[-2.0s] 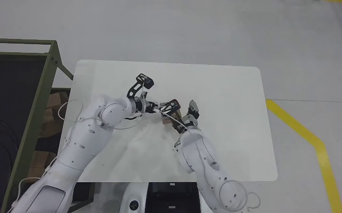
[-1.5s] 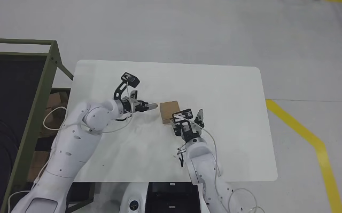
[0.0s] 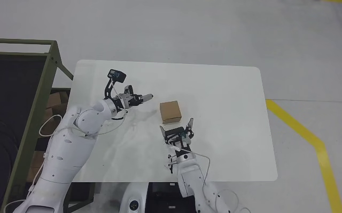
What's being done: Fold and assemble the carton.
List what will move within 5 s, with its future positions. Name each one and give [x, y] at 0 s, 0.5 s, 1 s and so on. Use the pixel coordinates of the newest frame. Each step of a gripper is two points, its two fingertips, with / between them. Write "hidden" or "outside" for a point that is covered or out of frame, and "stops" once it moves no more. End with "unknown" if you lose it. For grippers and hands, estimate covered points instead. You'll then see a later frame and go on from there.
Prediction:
robot's right gripper: [158, 127]/[190, 118] [158, 122]/[189, 119] [156, 118]/[185, 117] [152, 116]/[182, 112] [154, 115]/[182, 111] [154, 116]/[182, 108] [153, 116]/[181, 107] [155, 112]/[177, 104] [159, 112]/[178, 105] [161, 121]/[181, 111] [163, 127]/[188, 110]

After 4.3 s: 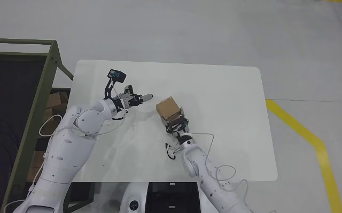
robot's left gripper: [132, 90]/[153, 97] [132, 90]/[153, 97] [138, 95]/[157, 103] [144, 100]/[162, 106] [155, 104]/[167, 103] [160, 99]/[172, 96] [163, 100]/[176, 97] stops
robot's right gripper: [160, 118]/[180, 109] [162, 124]/[184, 112] [168, 126]/[192, 109] [167, 127]/[190, 109] [166, 130]/[187, 109] [164, 130]/[184, 109] [162, 128]/[183, 109] [161, 127]/[181, 107] [158, 126]/[179, 106] [159, 126]/[181, 106] [161, 123]/[179, 107]

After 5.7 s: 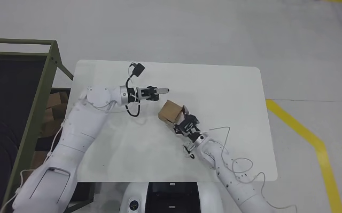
brown cardboard carton: [170, 112] [171, 113] [172, 113] [172, 112] [172, 111] [175, 109] [179, 107] [183, 104] [192, 89] [202, 68] [195, 71]
robot's left gripper: [158, 94]/[168, 90] [162, 100]/[173, 97] [166, 101]/[179, 98] [167, 101]/[180, 99] [166, 98]/[178, 95] [160, 94]/[169, 89] [152, 90]/[158, 85] [140, 89]/[142, 89] [134, 89]/[132, 91] stops
robot's right gripper: [164, 122]/[181, 107] [165, 125]/[182, 105] [167, 125]/[182, 103] [165, 120]/[179, 103] [166, 120]/[180, 103] [168, 119]/[181, 103] [172, 118]/[188, 100] [174, 118]/[190, 100] [185, 103]/[203, 80] [189, 89]/[220, 56] [171, 100]/[224, 65]

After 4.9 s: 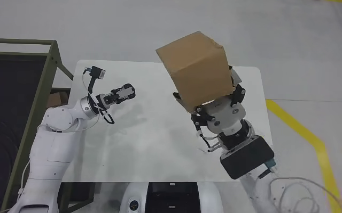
brown cardboard carton: [197, 71] [190, 73] [188, 63] [186, 60] [182, 63] [179, 65] [179, 84] [174, 101] [173, 110] stops
robot's left gripper: [134, 89]/[132, 91] [134, 89]/[132, 91] [134, 89]/[132, 91] [134, 89]/[132, 91] [134, 89]/[132, 91] [134, 89]/[132, 91] [131, 86]/[128, 86] [126, 83]/[121, 80] stops
robot's right gripper: [174, 96]/[224, 60] [167, 97]/[220, 65] [174, 85]/[212, 45] [173, 90]/[215, 45] [162, 80]/[217, 56] [159, 84]/[211, 62] [166, 97]/[192, 70] [167, 112]/[182, 94] [167, 120]/[180, 104] [169, 121]/[189, 98] [172, 113]/[194, 94]

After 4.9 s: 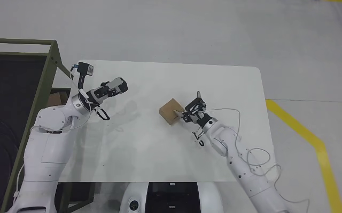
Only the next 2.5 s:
robot's left gripper: [126, 83]/[121, 80] [126, 83]/[121, 80] [126, 83]/[121, 80] [126, 83]/[121, 80] [122, 78]/[123, 77] [105, 72]/[131, 78]
robot's right gripper: [172, 112]/[195, 93] [172, 112]/[195, 93] [175, 110]/[199, 92] [193, 100]/[223, 86] [206, 97]/[237, 86] [206, 97]/[237, 86]

